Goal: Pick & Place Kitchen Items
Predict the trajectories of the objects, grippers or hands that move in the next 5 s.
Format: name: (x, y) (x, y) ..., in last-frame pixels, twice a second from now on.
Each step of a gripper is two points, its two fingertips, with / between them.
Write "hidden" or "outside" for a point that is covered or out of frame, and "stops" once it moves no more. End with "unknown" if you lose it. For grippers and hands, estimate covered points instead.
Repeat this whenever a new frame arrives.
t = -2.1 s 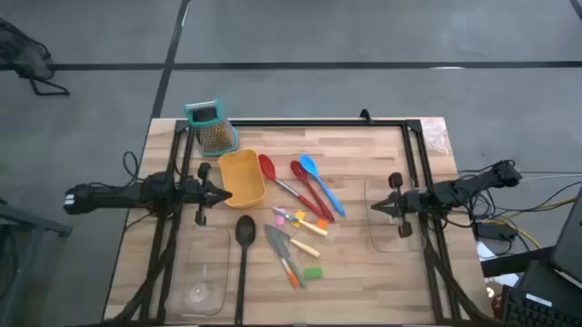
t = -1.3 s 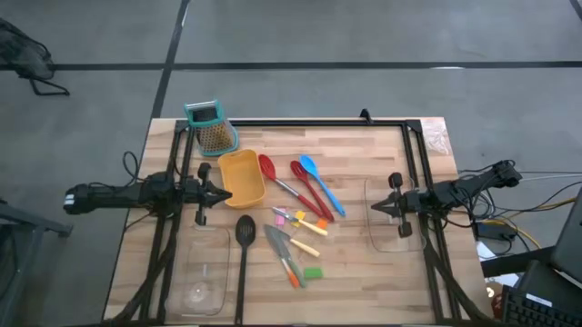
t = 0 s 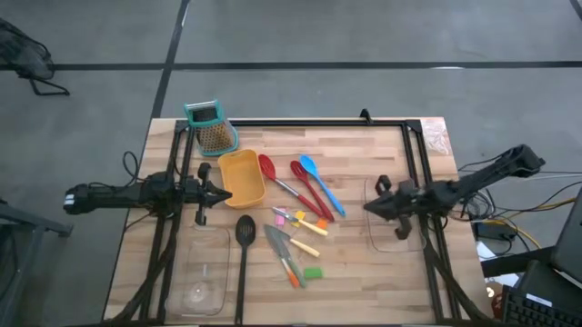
cream-handled knife: (299, 221) (299, 221) (299, 221) (299, 221) (298, 221) (296, 221) (292, 222) (284, 222) (280, 222) (270, 212) (253, 196)
robot's left gripper: (233, 195)/(233, 197) (233, 195)/(233, 197) (233, 195)/(233, 197) (233, 195)/(233, 197) (233, 195)/(233, 197) (233, 195)/(233, 197) (233, 195)/(233, 197) (233, 194)/(233, 196) (224, 186)/(224, 188) (227, 187)/(225, 194) (233, 178)/(232, 192)
robot's right gripper: (361, 208)/(361, 208) (319, 224)/(319, 224) (310, 227)/(312, 217) (308, 229)/(310, 219) (309, 230)/(310, 223) (309, 228)/(310, 224) (305, 226)/(306, 223) (294, 227)/(295, 222) (298, 227)/(298, 222) (291, 213)/(291, 208) (270, 201)/(271, 195)

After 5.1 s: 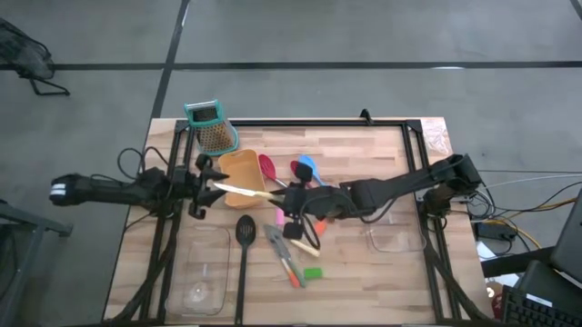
cream-handled knife: (249, 193) (248, 187) (248, 187) (246, 185) (244, 184) (243, 183) (246, 185) (250, 179) (237, 171) (234, 169) (238, 173)
robot's left gripper: (235, 177)/(233, 191) (253, 183)/(251, 198) (264, 182)/(262, 198) (259, 179)/(256, 198) (266, 176)/(264, 195) (265, 177)/(264, 192) (266, 184)/(265, 188) (266, 179)/(266, 183) (240, 166)/(242, 169) (239, 171)/(241, 173) (248, 180)/(249, 182)
robot's right gripper: (270, 199)/(271, 194) (268, 194)/(269, 189) (267, 194)/(268, 189) (265, 193)/(266, 188) (264, 190)/(265, 185) (264, 191)/(265, 185) (266, 194)/(267, 187) (277, 201)/(278, 190) (287, 205)/(290, 194) (291, 205)/(293, 198) (292, 206)/(293, 202)

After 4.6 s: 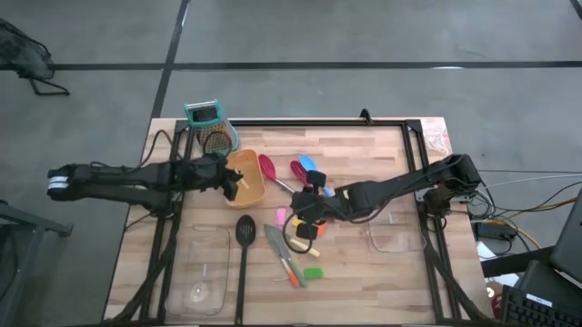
robot's left gripper: (240, 172)/(242, 174) (248, 182)/(250, 184) (247, 183)/(251, 187) (247, 179)/(251, 185) (263, 190)/(264, 198) (257, 218)/(253, 229) (260, 223)/(257, 234) stops
robot's right gripper: (291, 206)/(293, 199) (292, 206)/(293, 203) (292, 206)/(293, 202) (294, 208)/(296, 201) (303, 229)/(304, 221) (299, 247)/(300, 237) (297, 248)/(298, 238) (295, 248)/(297, 237) (296, 248)/(298, 237) stops

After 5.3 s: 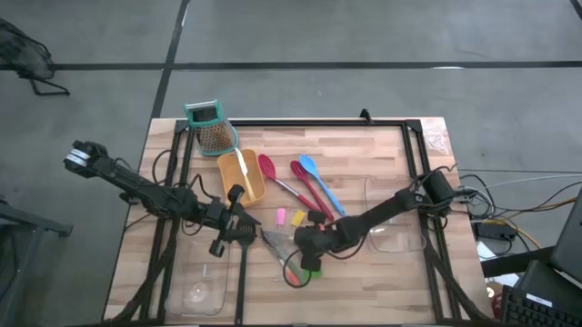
cream-handled knife: (292, 240) (290, 217) (291, 189) (287, 184) (282, 188) (280, 189) (276, 195) (269, 201) (261, 200) (245, 190) (225, 183)
robot's left gripper: (261, 223)/(257, 235) (261, 223)/(257, 234) (263, 215)/(261, 226) (269, 200)/(270, 210) (281, 194)/(284, 206) (284, 188)/(288, 202) (284, 185)/(289, 199) (287, 193)/(289, 199) (287, 197)/(288, 199) (251, 169)/(253, 171) (241, 171)/(243, 172)
robot's right gripper: (298, 242)/(299, 239) (300, 226)/(301, 222) (304, 196)/(306, 193) (297, 196)/(299, 192) (292, 198)/(294, 195) (291, 199)/(294, 196) (288, 204)/(290, 201) (287, 207)/(289, 203) (287, 211)/(290, 204) (295, 214)/(300, 205) (299, 212)/(302, 207)

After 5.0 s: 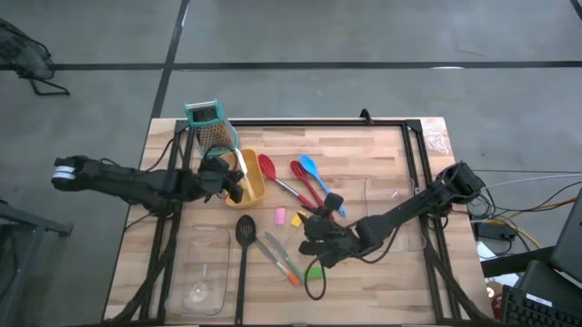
cream-handled knife: (225, 183) (234, 179) (242, 179) stops
robot's left gripper: (241, 171)/(243, 172) (243, 178)/(244, 180) (241, 177)/(244, 179) (241, 174)/(247, 179) (252, 174)/(255, 181) (258, 207)/(254, 220) (260, 226)/(255, 238) stops
robot's right gripper: (299, 212)/(302, 207) (299, 212)/(300, 210) (299, 213)/(301, 209) (299, 214)/(302, 208) (301, 215)/(304, 208) (301, 215)/(305, 208) (302, 219)/(303, 216) (301, 236)/(302, 232) (295, 257)/(297, 245) (286, 268)/(288, 255) (289, 266)/(291, 255)

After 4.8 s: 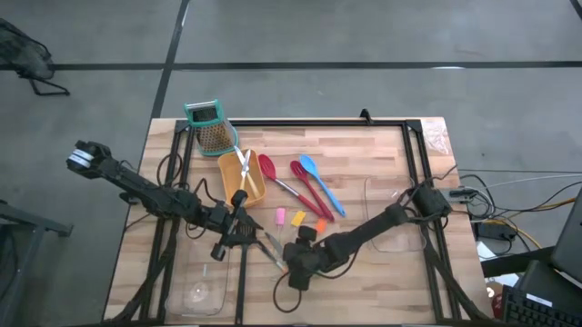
green-handled knife: (286, 259) (289, 256) (291, 253) (292, 252) (292, 251) (293, 250) (292, 248) (292, 245) (270, 218) (247, 179) (238, 165)
robot's left gripper: (263, 228)/(259, 241) (263, 228)/(259, 241) (263, 228)/(259, 241) (263, 228)/(259, 241) (263, 228)/(259, 241) (263, 228)/(259, 241) (263, 228)/(259, 241) (263, 229)/(259, 241) (255, 237)/(249, 250) (233, 263)/(224, 275) (229, 266)/(219, 278)
robot's right gripper: (288, 265)/(290, 253) (290, 265)/(292, 256) (292, 262)/(293, 255) (292, 260)/(292, 256) (294, 263)/(297, 254) (296, 263)/(299, 254) (297, 255)/(298, 253) (296, 249)/(297, 247) (276, 223)/(277, 220) (250, 185)/(251, 183) (239, 168)/(240, 166)

